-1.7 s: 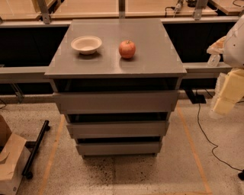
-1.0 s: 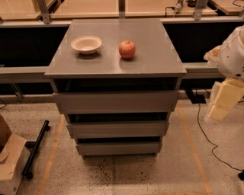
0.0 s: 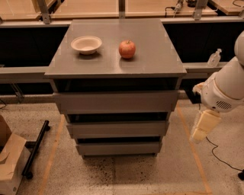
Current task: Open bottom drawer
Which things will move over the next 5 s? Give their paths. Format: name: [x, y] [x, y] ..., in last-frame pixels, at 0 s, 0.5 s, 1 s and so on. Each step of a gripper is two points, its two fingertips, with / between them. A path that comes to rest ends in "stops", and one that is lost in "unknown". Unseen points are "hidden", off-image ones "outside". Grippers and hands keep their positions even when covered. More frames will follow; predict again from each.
robot gripper: [194, 141]/[194, 90] [186, 147]/[188, 101] [176, 153]/[183, 114] [172, 156]/[179, 122] [165, 158]/[173, 127] [159, 159]/[164, 130] [155, 161]/[160, 132] [154, 163]/[159, 135] [152, 164]/[158, 138] [149, 164]/[156, 139] [149, 164]/[156, 140]

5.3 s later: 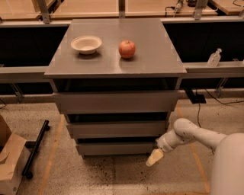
robot gripper: [148, 165]/[156, 141] [146, 163]/[154, 139] [144, 161]/[152, 138] [142, 159]/[150, 138] [141, 158]/[150, 138] [140, 157]/[148, 140] [138, 156]/[147, 140] [138, 159]/[148, 140] [138, 159]/[148, 140] [137, 159]/[147, 141] [136, 159]/[147, 142]

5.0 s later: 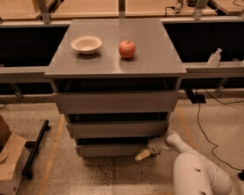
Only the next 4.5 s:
gray bottom drawer: [119, 148] [119, 149] [119, 151] [119, 153] [119, 153] [119, 156] [120, 158] [120, 161] [120, 165] [120, 165]
robot gripper: [136, 159]/[147, 142] [136, 160]/[147, 143] [137, 159]/[145, 146] [137, 159]/[144, 149] [136, 164]/[145, 150] [137, 166]/[147, 152] [139, 170]/[149, 158] [139, 173]/[148, 162] [140, 175]/[147, 166] [140, 178]/[148, 167]

